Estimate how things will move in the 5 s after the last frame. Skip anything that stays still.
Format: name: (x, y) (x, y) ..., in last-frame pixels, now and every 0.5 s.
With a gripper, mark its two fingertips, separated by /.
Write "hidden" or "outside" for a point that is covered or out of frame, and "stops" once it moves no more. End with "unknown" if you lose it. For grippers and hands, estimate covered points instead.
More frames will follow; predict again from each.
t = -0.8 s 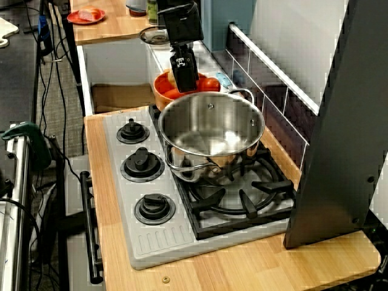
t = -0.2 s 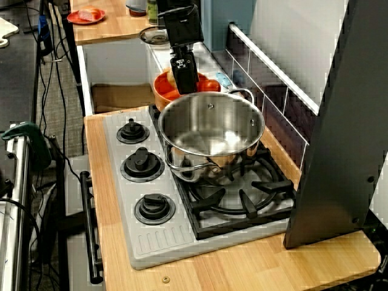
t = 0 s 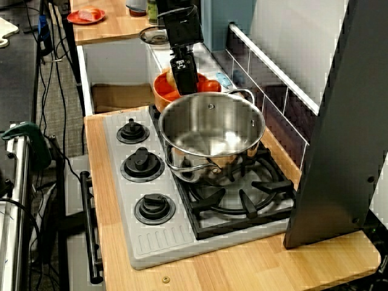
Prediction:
red toy sausage: (191, 94) (193, 93) (195, 92) (196, 93) (193, 83) (189, 70) (184, 56) (183, 42) (182, 42) (187, 54) (197, 69)
toy chicken drumstick: (178, 78) (176, 79) (173, 80) (171, 81) (169, 83) (167, 84) stops
black robot gripper: (189, 94)/(190, 83) (192, 94)/(192, 86) (194, 95)/(195, 87) (197, 95)/(198, 88) (195, 84)/(195, 77) (190, 70)/(191, 63) (186, 56)/(187, 49) (184, 41)/(187, 35) (184, 42)/(186, 36) (188, 55)/(191, 48) (197, 69)/(202, 62)

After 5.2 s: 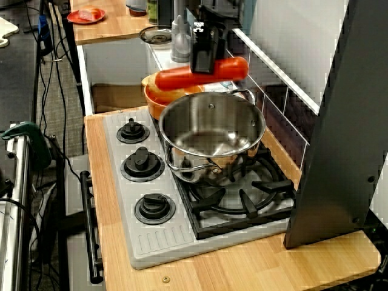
red toy sausage: (201, 74) (216, 90) (232, 107) (234, 120) (228, 131) (222, 142) (219, 149) stops
black robot gripper: (202, 73)/(207, 65) (218, 90)/(222, 81) (233, 106)/(237, 97) (242, 112)/(243, 101) (245, 112)/(245, 98) (248, 113)/(246, 95) stops

